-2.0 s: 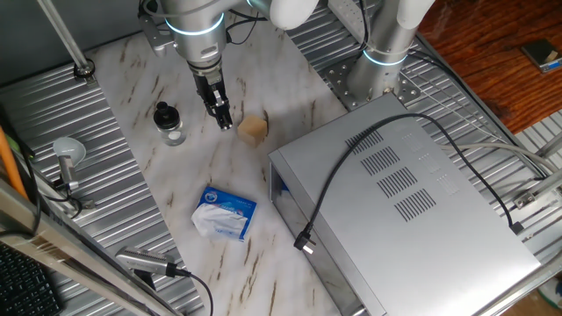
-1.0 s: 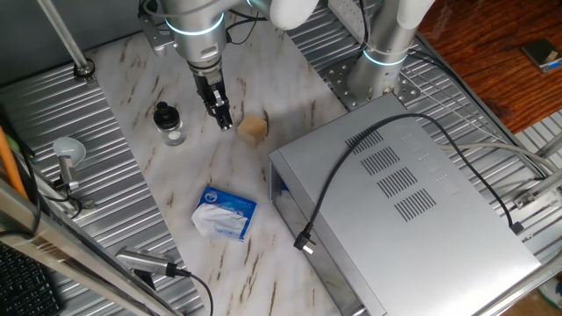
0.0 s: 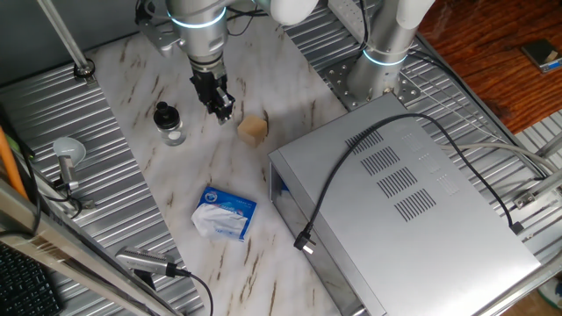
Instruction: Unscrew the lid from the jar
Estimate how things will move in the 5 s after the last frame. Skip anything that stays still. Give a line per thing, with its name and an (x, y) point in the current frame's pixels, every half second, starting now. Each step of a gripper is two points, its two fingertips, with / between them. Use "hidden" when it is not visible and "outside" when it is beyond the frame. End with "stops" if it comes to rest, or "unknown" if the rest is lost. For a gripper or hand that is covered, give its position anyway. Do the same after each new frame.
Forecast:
black two-finger gripper: (220, 123)/(232, 113) (216, 118)/(234, 105) (216, 118)/(234, 105) (190, 104)/(205, 88) (158, 96)/(171, 82) (146, 93)/(158, 80) (148, 94)/(161, 82) (148, 96)/(161, 84) (155, 97)/(164, 88) (162, 99)/(170, 92) (165, 100)/(174, 92)

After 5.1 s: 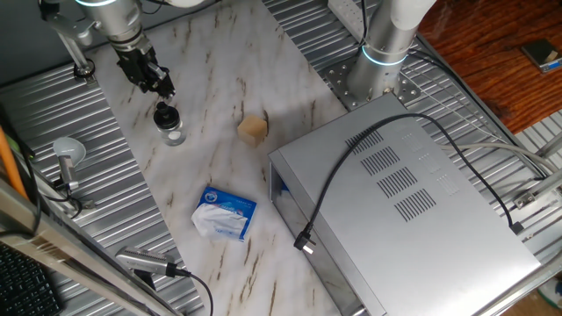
black two-finger gripper: (165, 100)/(174, 92) (164, 100)/(174, 92) (167, 100)/(177, 92) (165, 100)/(175, 92) (169, 108)/(177, 99) (170, 115)/(178, 106) stops

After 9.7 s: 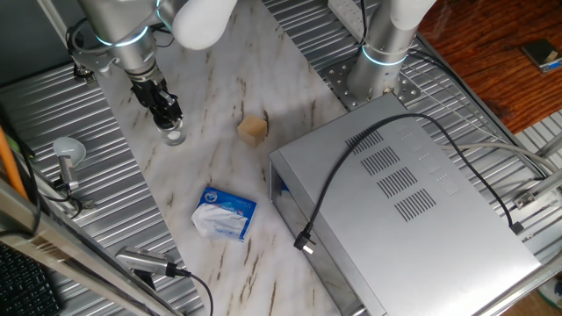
black two-finger gripper: (172, 126)/(181, 115) (171, 127)/(182, 115) (170, 127)/(183, 115) (169, 127)/(182, 114) (167, 127)/(182, 114) (166, 127)/(182, 114) (164, 127)/(182, 114) (162, 126)/(181, 115) (159, 125)/(180, 115) stops

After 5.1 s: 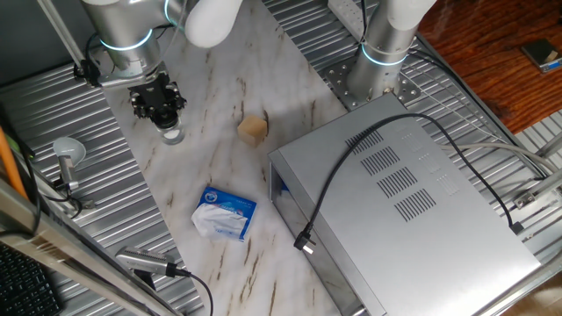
black two-finger gripper: (155, 123)/(179, 115) (155, 123)/(178, 113) (155, 123)/(178, 113) (155, 123)/(178, 113) (151, 123)/(181, 111) (148, 122)/(183, 110) (146, 120)/(185, 109) (145, 117)/(185, 110) (151, 118)/(184, 111) (158, 120)/(183, 112) (165, 122)/(183, 113)

